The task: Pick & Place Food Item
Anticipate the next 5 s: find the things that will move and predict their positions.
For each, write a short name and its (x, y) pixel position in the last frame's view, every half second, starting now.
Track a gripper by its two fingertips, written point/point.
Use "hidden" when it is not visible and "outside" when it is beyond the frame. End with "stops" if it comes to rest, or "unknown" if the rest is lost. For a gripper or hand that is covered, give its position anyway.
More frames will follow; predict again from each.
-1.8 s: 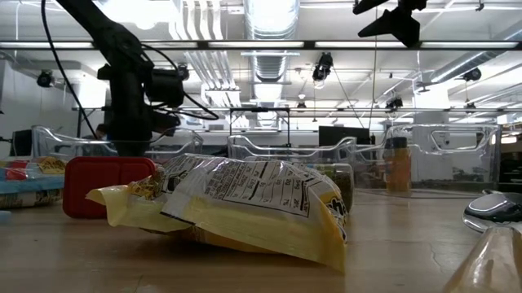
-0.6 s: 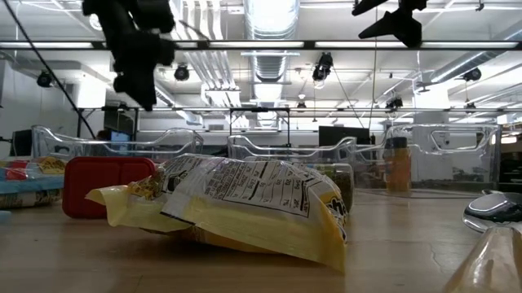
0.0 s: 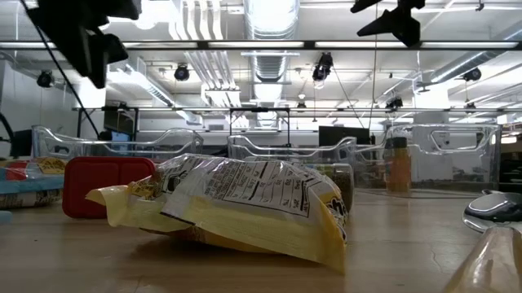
blue-edged ramen noodle packet: (20, 182) (19, 183) (18, 183) (18, 184) (15, 183) (13, 182) (35, 155) (87, 114) (180, 62) (207, 81) (217, 82)
robot's left gripper: (100, 89)/(84, 77) (75, 143)/(44, 141) (66, 171)/(33, 173) (96, 162)/(69, 164) (75, 184)/(46, 184) (58, 184)/(58, 184) (65, 142)/(65, 142) (113, 75)/(113, 74) (201, 21)/(201, 21) (221, 60)/(221, 60) (225, 52)/(225, 52)
robot's right gripper: (351, 14)/(356, 35) (353, 11)/(358, 33) (355, 21)/(360, 42) (355, 18)/(360, 41) (355, 18)/(360, 41) (355, 19)/(360, 41) (355, 19)/(360, 41) (355, 19)/(360, 41) (335, 11)/(341, 35) (279, 15)/(292, 36) (234, 21)/(249, 39)

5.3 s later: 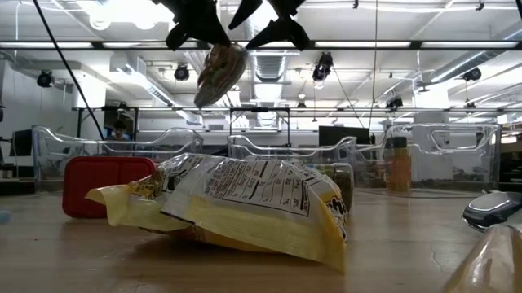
blue-edged ramen noodle packet: (221, 75) (217, 65) (219, 48) (217, 52) (215, 52) (228, 60) (251, 72) (268, 88) (262, 119) (256, 149) (260, 151)
robot's left gripper: (229, 46)/(229, 46) (222, 40)/(222, 40) (230, 22)/(230, 22) (231, 18)/(231, 18) (231, 18)/(231, 18) (228, 28)/(232, 17) (210, 17)/outside (180, 19)/outside (173, 25)/outside (173, 29)/(175, 5) (170, 36)/(172, 13)
robot's right gripper: (231, 29)/(246, 46) (243, 18)/(258, 37) (237, 16)/(250, 35) (234, 22)/(245, 38) (240, 31)/(240, 31) (244, 36)/(244, 37) (257, 44)/(257, 44) (288, 67)/(288, 67) (280, 96)/(280, 96) (264, 123)/(264, 123) (271, 130)/(271, 130)

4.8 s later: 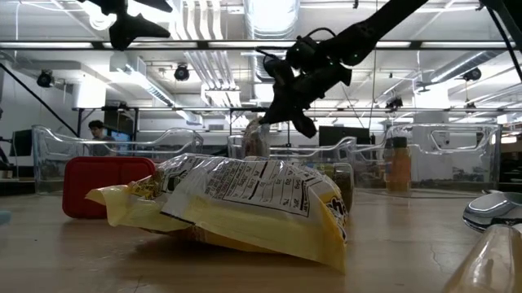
blue-edged ramen noodle packet: (256, 149) (265, 154) (272, 162) (276, 166) (276, 167) (277, 169) stops
robot's left gripper: (170, 35)/(172, 12) (170, 36)/(172, 13) (170, 36)/(172, 13) (170, 36)/(172, 13) (169, 37)/(172, 14) (169, 37)/(172, 14) (168, 39)/(171, 16) (165, 43)/(169, 20) stops
robot's right gripper: (262, 124)/(262, 124) (274, 131)/(274, 131) (292, 148)/(292, 148) (294, 154)/(294, 154) (292, 154)/(295, 156) (292, 150)/(301, 156) (299, 133)/(308, 139) (314, 96)/(314, 98) (317, 92)/(328, 103) (331, 144)/(325, 139) (329, 190)/(320, 176)

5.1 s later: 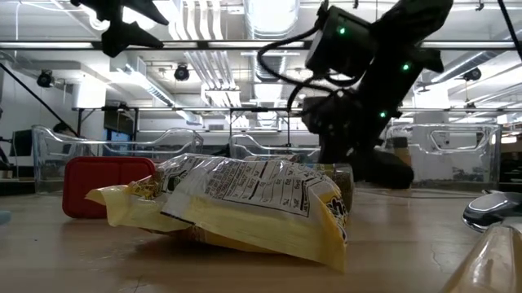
flat brown food pouch: hidden hidden hidden hidden hidden (295, 174) (307, 195) (310, 199) stops
robot's left gripper: (163, 47)/(168, 24) (161, 50)/(166, 28) (161, 50)/(166, 28) (161, 50)/(166, 28) (161, 50)/(166, 28) (161, 50)/(166, 28) (162, 49)/(167, 27) (169, 44)/(173, 18) (219, 63)/(220, 60) (247, 105)/(247, 105) (258, 128)/(258, 128)
robot's right gripper: (327, 192)/(319, 177) (328, 197)/(319, 182) (321, 199)/(313, 185) (320, 201)/(316, 195) (319, 194)/(319, 194) (321, 141)/(321, 141) (337, 131)/(337, 131) (348, 135)/(347, 136) (362, 157)/(356, 157) (353, 170)/(344, 165) (358, 183)/(335, 169)

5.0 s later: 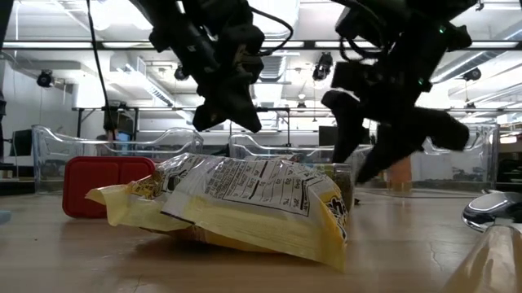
robot's left gripper: (258, 128)/(258, 128) (257, 128)/(257, 128) (256, 126)/(256, 126) (256, 128)/(256, 128) (258, 137)/(258, 137) (265, 162)/(265, 162) (265, 178)/(265, 178) (263, 183)/(263, 183) (260, 185)/(260, 185) (261, 181)/(261, 181) (264, 177)/(264, 177)
robot's right gripper: (358, 183)/(335, 169) (362, 220)/(335, 201) (353, 219)/(340, 211) (351, 214)/(333, 202) (350, 210)/(332, 197) (349, 208)/(334, 194) (350, 209)/(333, 195) (348, 208)/(330, 194) (344, 207)/(328, 193) stops

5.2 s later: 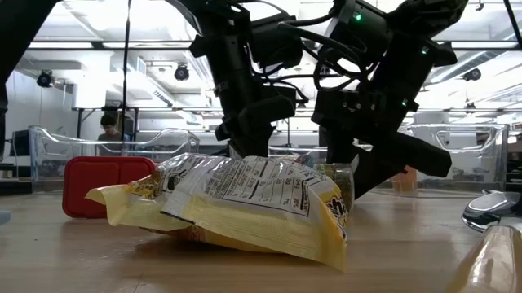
flat brown food pouch: hidden hidden hidden (334, 191) (336, 130) (352, 105) (378, 104) (404, 104) (401, 131) (393, 146) (387, 157)
robot's left gripper: (264, 177)/(264, 177) (265, 177)/(265, 177) (265, 177)/(265, 177) (261, 146)/(263, 145) (260, 68)/(262, 66) (213, 25)/(214, 23) (188, 25)/(189, 23) (183, 40)/(185, 38) (195, 33)/(196, 31) outside (192, 6)/(193, 2)
robot's right gripper: (345, 211)/(327, 196) (345, 216)/(332, 205) (340, 210)/(340, 210) (350, 181)/(350, 181) (332, 96)/(332, 96) (339, 39)/(339, 39) (400, 52)/(400, 52) (392, 85)/(392, 85) (388, 116)/(388, 116) (377, 127)/(377, 127) (376, 140)/(376, 140)

